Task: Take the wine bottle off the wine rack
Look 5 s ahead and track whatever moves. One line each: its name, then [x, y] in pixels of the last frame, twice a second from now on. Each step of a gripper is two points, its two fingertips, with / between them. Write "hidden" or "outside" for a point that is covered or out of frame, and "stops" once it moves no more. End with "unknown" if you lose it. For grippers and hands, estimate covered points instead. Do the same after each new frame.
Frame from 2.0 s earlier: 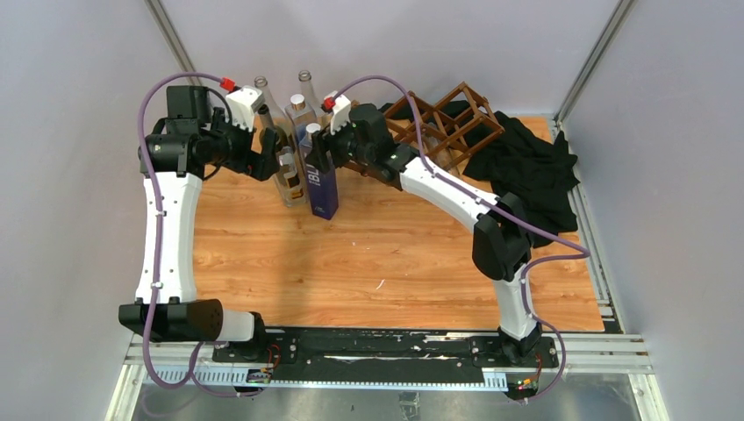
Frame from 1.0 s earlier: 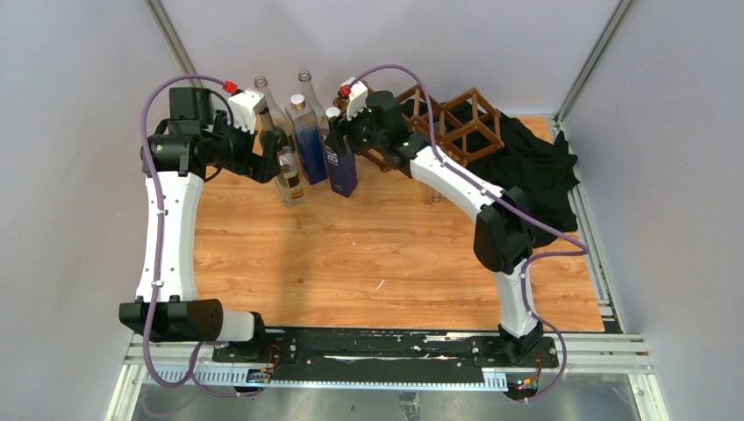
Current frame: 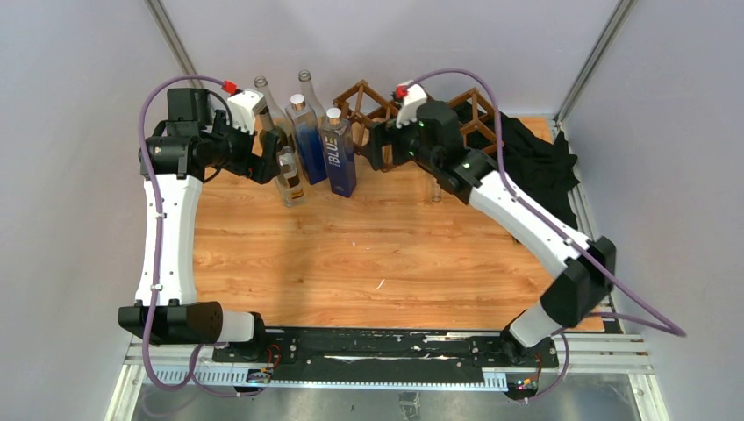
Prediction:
clear glass wine bottle: [431, 165] [431, 165] [435, 161] [439, 160] [443, 168] [436, 190] [416, 208] [389, 220] [358, 226] hidden [348, 226]
robot's left gripper: [248, 155]/[280, 169] [250, 156]/[282, 170] [250, 157]/[282, 171] [251, 159]/[282, 173] [255, 161]/[285, 175] [261, 161]/[289, 175] [284, 167]/[306, 191] [328, 210]/[335, 247] [347, 212]/[354, 249] [347, 215]/[350, 245] [348, 218]/[351, 242]
robot's right gripper: [365, 149]/[396, 136] [426, 187]/[456, 190] [426, 185]/[450, 189] [431, 193]/[440, 195] [435, 201]/[445, 204] [438, 223]/[448, 225] [436, 229]/[446, 230] [403, 243]/[413, 241] [373, 250]/[381, 245] [359, 249]/[367, 244] [351, 247]/[376, 233]

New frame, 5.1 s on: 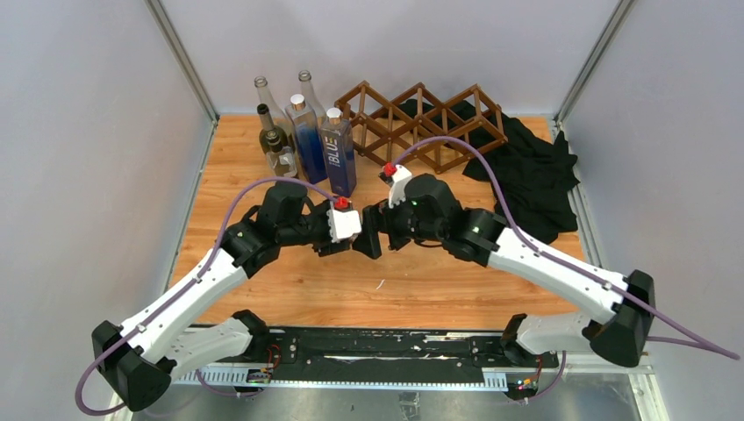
clear glass wine bottle: [348, 226] [362, 208] [352, 250] [356, 248] [359, 219] [340, 204] [329, 195] [325, 190] stops
robot's left gripper: [348, 215]/[353, 239] [359, 210]/[365, 233] [366, 234]/[366, 256] [350, 217]/[359, 246] [282, 184]/[307, 197] [226, 188]/[259, 192] [225, 197]/[259, 200] [222, 196]/[256, 200] [222, 194]/[256, 198] [240, 198]/[270, 200] [263, 205]/[292, 211]
robot's right gripper: [353, 245]/[379, 230] [363, 237]/[384, 216] [353, 225]/[362, 206] [356, 207]/[362, 199] [347, 181]/[356, 175] [320, 167]/[329, 161] [311, 163]/[320, 157] [304, 166]/[326, 151] [300, 154]/[328, 134] [373, 193]/[406, 178] [497, 201]/[531, 216]

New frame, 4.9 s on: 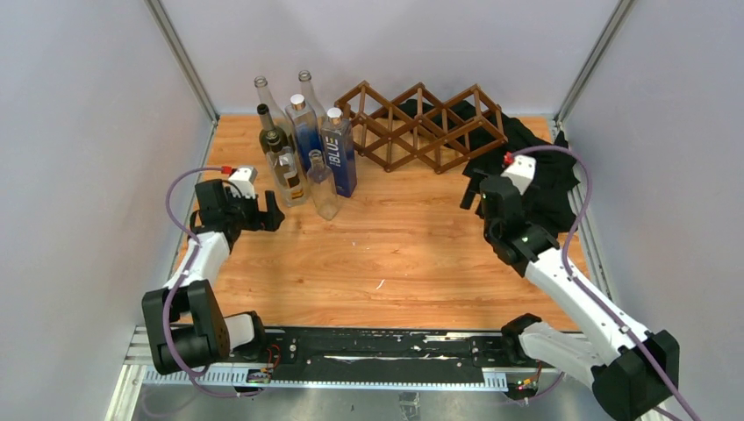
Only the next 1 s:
robot's left gripper: [256, 211]/[284, 214] [273, 195]/[302, 205] [266, 199]/[296, 206]
robot's right gripper: [475, 189]/[512, 200] [528, 218]/[557, 241] [520, 216]/[552, 232]

